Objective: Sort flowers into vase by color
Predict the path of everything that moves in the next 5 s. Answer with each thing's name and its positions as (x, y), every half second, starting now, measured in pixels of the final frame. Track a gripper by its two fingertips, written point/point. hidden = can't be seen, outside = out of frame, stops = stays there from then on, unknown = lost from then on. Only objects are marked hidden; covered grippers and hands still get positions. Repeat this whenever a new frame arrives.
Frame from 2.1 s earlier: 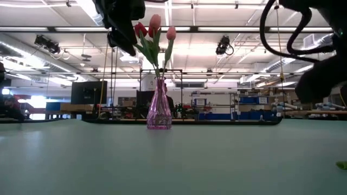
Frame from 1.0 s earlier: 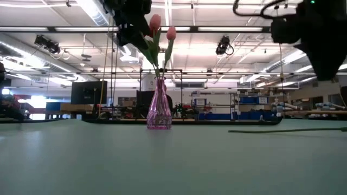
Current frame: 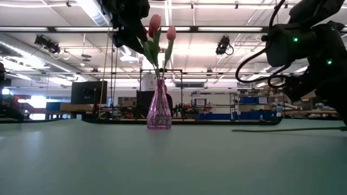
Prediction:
artificial flower with green stem: (298, 129) hidden hidden (173, 26) (170, 26) (154, 29) (127, 23) (109, 12) (114, 12) (128, 14) (109, 4)
robot's left gripper: (142, 53)/(146, 42) (144, 51)/(144, 41) (173, 4)/outside outside outside outside outside outside outside outside outside

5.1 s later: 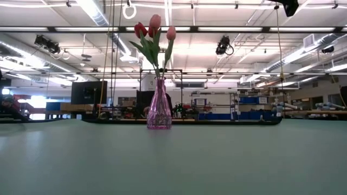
artificial flower with green stem: (106, 2) (75, 10) hidden hidden hidden hidden hidden hidden hidden hidden hidden

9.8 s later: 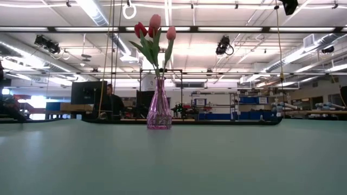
robot's left gripper: outside outside (92, 18)/(87, 15) (87, 30)/(84, 28) (82, 38)/(79, 37) (81, 45)/(79, 43) stops

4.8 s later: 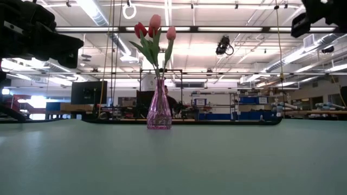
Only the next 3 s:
robot's right gripper: outside (297, 7)/(287, 15) (292, 26)/(283, 32) stops

